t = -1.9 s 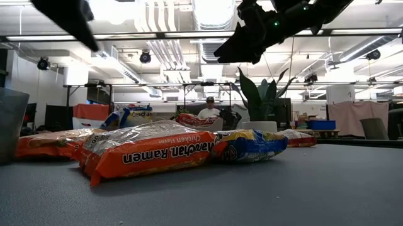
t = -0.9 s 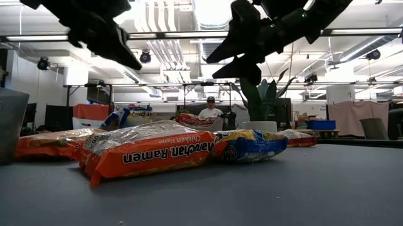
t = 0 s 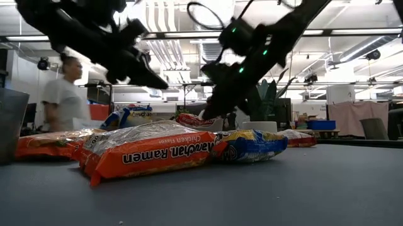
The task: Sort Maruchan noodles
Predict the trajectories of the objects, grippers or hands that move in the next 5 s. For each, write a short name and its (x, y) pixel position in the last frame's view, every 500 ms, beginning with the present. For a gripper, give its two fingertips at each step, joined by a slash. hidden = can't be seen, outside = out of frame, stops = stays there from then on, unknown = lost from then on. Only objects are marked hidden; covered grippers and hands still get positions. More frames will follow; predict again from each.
robot's left gripper: (168, 86)/(168, 86) (174, 110)/(174, 110) (173, 116)/(173, 116) (182, 130)/(182, 130) (183, 142)/(183, 142) (178, 146)/(178, 146) (162, 135)/(162, 135) (165, 137)/(165, 137) (163, 150)/(163, 150) (152, 160)/(152, 160) (155, 157)/(155, 157)
robot's right gripper: (204, 117)/(205, 117) (193, 137)/(193, 137) (203, 121)/(203, 121) (227, 120)/(227, 121) (217, 116)/(219, 118) (208, 117)/(222, 131) (205, 120)/(222, 137) (201, 120)/(218, 138) (197, 125)/(212, 143) (180, 122)/(192, 145) (182, 126)/(190, 141)

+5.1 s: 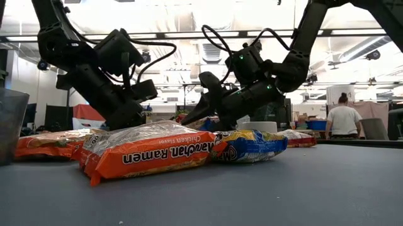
blue and yellow ramen packet: (192, 129) (190, 127) (184, 122) (179, 119) (176, 116) (175, 117) (175, 115) (176, 113) (176, 111) (162, 105) (139, 96)
robot's left gripper: (156, 156)/(156, 156) (161, 150)/(161, 150) (158, 110)/(158, 110) (160, 89)/(161, 86) (168, 115)/(169, 113) (169, 116)/(169, 114) (170, 114)/(170, 112) (169, 114)/(169, 112) (169, 113)/(169, 111) (169, 79)/(169, 76) (148, 44)/(149, 42)
robot's right gripper: (183, 127)/(189, 140) (184, 128)/(189, 138) (183, 119)/(187, 127) (179, 118)/(182, 123) (180, 120)/(182, 123) (179, 120)/(182, 123) (180, 114)/(184, 120) (182, 104)/(186, 111) (182, 84)/(188, 98) (197, 52)/(199, 67) (210, 15)/(210, 32)

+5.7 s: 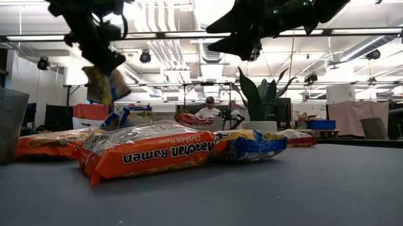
blue and yellow ramen packet: (106, 84) (107, 100) (107, 114) (106, 117) (106, 120) stops
orange chicken ramen packet: (60, 144) (60, 144) (60, 144) (60, 144) (60, 144) (62, 144) (65, 144) (67, 144) (72, 144) (76, 144) (79, 144)
translucent grey plastic bin: (10, 126) (10, 126) (10, 126) (10, 126) (10, 126) (12, 124) (14, 122) (17, 120) (19, 122) (21, 122) (28, 108)
robot's left gripper: (108, 72)/(110, 73) (104, 98)/(105, 100) (111, 111)/(112, 113) (118, 102)/(122, 108) (137, 81)/(141, 86) (146, 55)/(142, 54) (91, 105)/(86, 105) (90, 138)/(90, 138) (129, 111)/(129, 111) (101, 121)/(101, 121) (152, 103)/(152, 103)
robot's right gripper: (208, 31)/(209, 47) (207, 34)/(208, 49) (208, 36)/(209, 51) (208, 36)/(209, 51) (209, 39)/(211, 56) (217, 50)/(220, 68) (222, 50)/(225, 67) (221, 54)/(224, 68) (220, 58)/(224, 70) stops

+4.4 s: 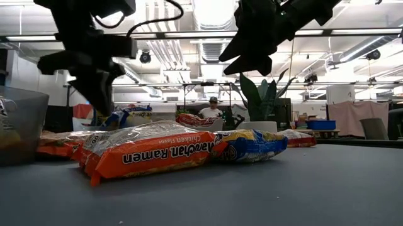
orange chicken ramen packet: (76, 144) (79, 144) (79, 144) (78, 143) hidden hidden hidden hidden hidden hidden (162, 130)
translucent grey plastic bin: (20, 126) (29, 107) (25, 115) (21, 122) (19, 126) stops
robot's left gripper: (109, 115)/(109, 115) (142, 118)/(142, 118) (101, 108)/(101, 108) (95, 128)/(95, 128) (135, 132)/(135, 132) (107, 120)/(107, 120) (137, 132)/(137, 132) (114, 129)/(114, 129) (117, 142)/(117, 142) (118, 154)/(118, 154) (121, 154)/(121, 154)
robot's right gripper: (221, 60)/(225, 71) (221, 60)/(225, 72) (222, 61)/(225, 72) (222, 61)/(225, 72) (223, 64)/(226, 74) (227, 73)/(232, 85) (220, 69)/(229, 86) (200, 95)/(214, 116) (177, 116)/(192, 137) (174, 120)/(188, 141) (152, 117)/(162, 139)

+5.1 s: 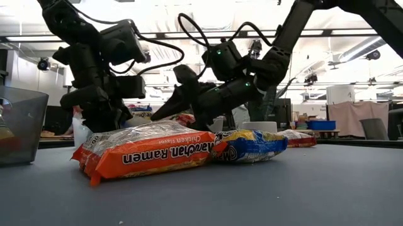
orange chicken ramen packet: (162, 130) (160, 121) (157, 111) (159, 105) (164, 102) (166, 103) (168, 103) (169, 58) (120, 14) (78, 69) (45, 113)
robot's left gripper: (121, 154)/(121, 154) (121, 152)/(121, 152) (138, 84)/(138, 84) (149, 64)/(147, 57) (163, 94)/(159, 85) (172, 98)/(168, 91) (170, 96)/(169, 93) (170, 47)/(169, 41) outside outside (73, 2)/outside
robot's right gripper: (153, 119)/(162, 138) (157, 123)/(161, 132) (163, 102)/(165, 107) (171, 91)/(173, 93) (173, 96)/(174, 97) (174, 98)/(175, 99) (174, 92)/(178, 95) (193, 49)/(197, 60) (203, 23)/(206, 35) (206, 35)/(209, 46) (208, 41)/(211, 52)

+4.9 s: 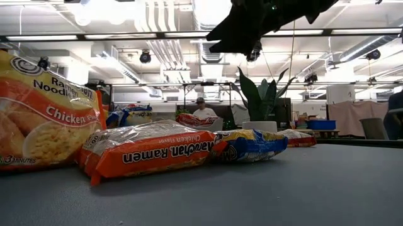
orange chicken ramen packet: (45, 113) (45, 113) (45, 113) (45, 113) (45, 113) (45, 113) (46, 113) (46, 113) (39, 90) (27, 52) (18, 22)
robot's left gripper: outside (82, 35)/(81, 23) (93, 61)/(90, 47) (90, 74)/(103, 57) (79, 80)/(95, 64) (76, 97)/(92, 84) (78, 115)/(94, 100) (83, 123)/(96, 105) (90, 105)/(93, 101) (111, 43)/(111, 40) (13, 21)/(13, 21)
robot's right gripper: (208, 39)/(210, 50) (211, 44)/(212, 53) (221, 54)/(222, 60) (222, 58)/(223, 63) (224, 64)/(226, 69) stops

